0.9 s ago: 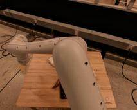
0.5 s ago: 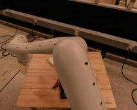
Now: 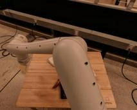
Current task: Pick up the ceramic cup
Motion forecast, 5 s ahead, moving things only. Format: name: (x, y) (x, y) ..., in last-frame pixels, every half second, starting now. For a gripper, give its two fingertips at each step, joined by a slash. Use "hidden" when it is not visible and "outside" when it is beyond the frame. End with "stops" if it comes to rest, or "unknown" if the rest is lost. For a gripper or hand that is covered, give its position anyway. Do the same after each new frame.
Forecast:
robot's right gripper: (31, 61)/(25, 75) (31, 61)/(25, 75) (31, 61)/(25, 75) (31, 61)/(25, 75) (31, 61)/(25, 75) (38, 59)/(33, 73) (51, 58)/(46, 72) (61, 60)/(55, 74) (71, 67)/(64, 81) (81, 67)/(74, 80) (87, 66)/(81, 78)

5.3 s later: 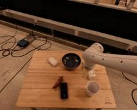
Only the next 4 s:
white cup: (93, 89) (93, 89) (93, 89) (93, 89) (93, 89) (91, 86) (88, 81) (85, 77) (80, 74)
robot's right gripper: (90, 66)/(85, 79) (95, 67)/(89, 80) (98, 69)/(92, 83) (99, 72)/(93, 85) (96, 76)/(91, 88) (95, 80)/(93, 84) (93, 78)/(92, 79) (88, 73)/(88, 74) (83, 71)/(82, 71)

